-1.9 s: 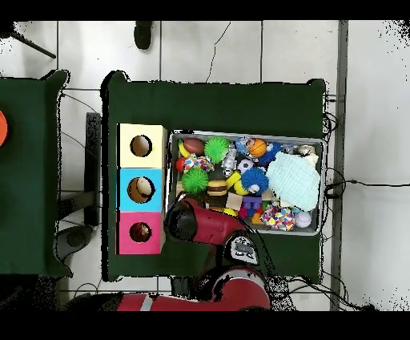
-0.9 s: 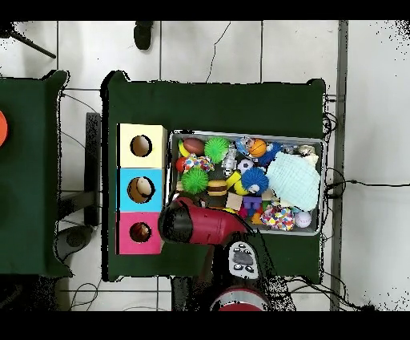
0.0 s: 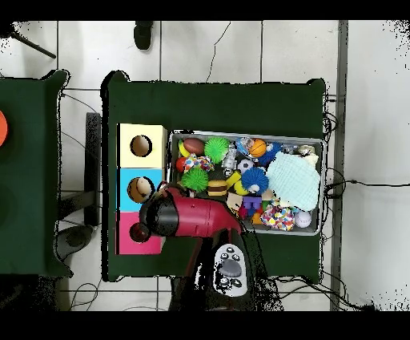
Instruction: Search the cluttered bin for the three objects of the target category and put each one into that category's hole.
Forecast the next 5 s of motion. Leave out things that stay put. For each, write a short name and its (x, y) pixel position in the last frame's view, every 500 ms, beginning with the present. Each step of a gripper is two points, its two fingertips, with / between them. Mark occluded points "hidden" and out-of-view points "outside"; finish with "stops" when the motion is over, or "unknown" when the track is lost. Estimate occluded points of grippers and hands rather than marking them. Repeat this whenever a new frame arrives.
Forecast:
gripper: (177, 183)/(189, 186) (169, 165)/(182, 167) (172, 145)/(184, 148) (176, 132)/(189, 135) (183, 133)/(195, 135) (184, 140)/(196, 142) (187, 141)/(199, 143) (198, 142)/(209, 143) (198, 140)/(210, 142) (201, 143)/(212, 144) (205, 151)/(216, 151)

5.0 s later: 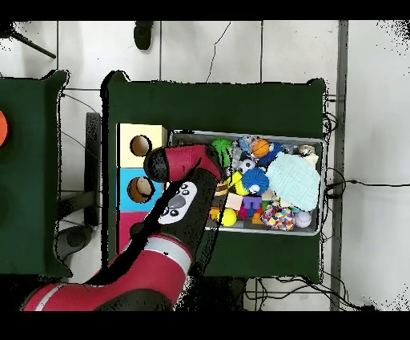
gripper: (205, 151)/(216, 151) (212, 156)/(222, 156) (224, 158)/(234, 158) (231, 158)/(242, 159) (231, 153)/(242, 156) (228, 152)/(239, 155) (220, 157)/(231, 159) (213, 162)/(224, 163) (208, 158)/(219, 160) (200, 143)/(213, 146) (199, 142)/(212, 144)

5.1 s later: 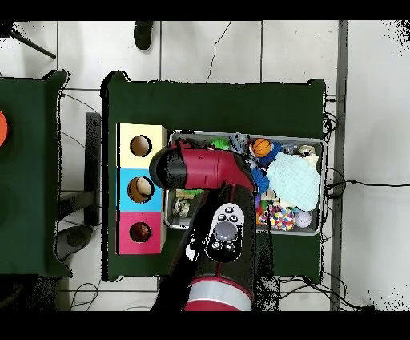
gripper: (199, 142)/(212, 144) (209, 146)/(221, 148) (220, 157)/(232, 158) (228, 163)/(240, 164) (246, 163)/(257, 166) (266, 160)/(278, 164) (266, 163)/(278, 167) (269, 161)/(280, 164) (280, 162)/(292, 166) (277, 166)/(288, 170) (278, 161)/(289, 166)

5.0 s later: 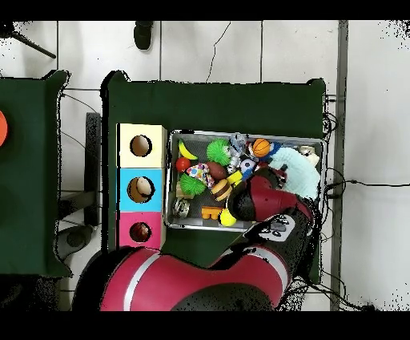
light blue cloth: (294, 176) (291, 173) (290, 172) (288, 172) (281, 172) (269, 170) (254, 170) (244, 171) (234, 173) (236, 177) (236, 182)
brown toy football: (217, 171) (215, 170) (215, 170) (214, 170) (207, 169) (199, 167) (193, 166) (188, 164) (186, 160) (185, 159) (183, 158)
green spiky ball: (219, 151) (218, 151) (217, 151) (216, 150) (208, 149) (200, 148) (194, 146) (195, 146) stops
small orange basketball: (261, 148) (259, 147) (258, 147) (256, 147) (251, 147) (243, 146) (235, 146) stops
blue spiky ball: hidden hidden hidden (247, 179) (238, 177) (224, 177) (207, 179) (200, 182) hidden hidden hidden
polka-dot wrapped item: (199, 173) (199, 173) (199, 173) (198, 174) (195, 176) (190, 179) (184, 185) (178, 191) (177, 192) hidden (178, 192)
toy hamburger: (222, 190) (221, 190) (220, 190) (219, 192) (216, 194) (212, 197) (206, 201) (205, 202) hidden hidden hidden
gripper: (276, 160)/(287, 164) (274, 158)/(278, 160) (272, 157)/(273, 157) (269, 159)/(269, 159) (255, 159)/(255, 160) (244, 159)/(244, 159) (223, 163)/(223, 163) (215, 167)/(216, 167) (210, 173)/(210, 174) (215, 176)/(216, 177) (219, 176)/(230, 182)

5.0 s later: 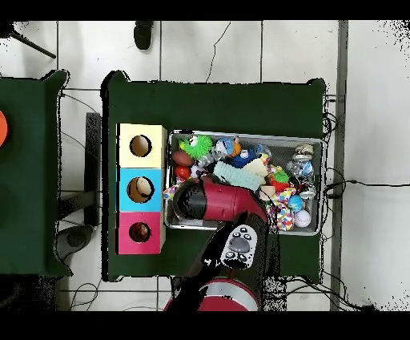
gripper: (219, 176)/(230, 182) (220, 173)/(230, 180) (215, 176)/(224, 185) (208, 175)/(218, 183) (213, 180)/(225, 186) (227, 173)/(240, 178) (246, 164)/(259, 170) (259, 159)/(273, 164) (270, 158)/(283, 162) (281, 165)/(293, 168) (274, 163)/(286, 165)

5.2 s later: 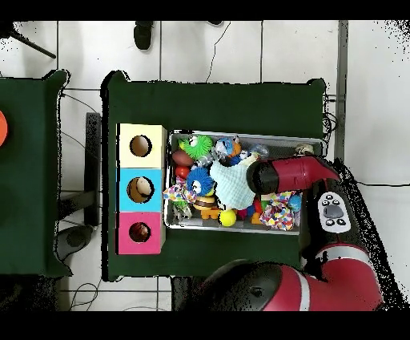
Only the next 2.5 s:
gripper: (270, 163)/(281, 165) (268, 165)/(280, 165) (266, 172)/(278, 172) (268, 170)/(280, 171) stops

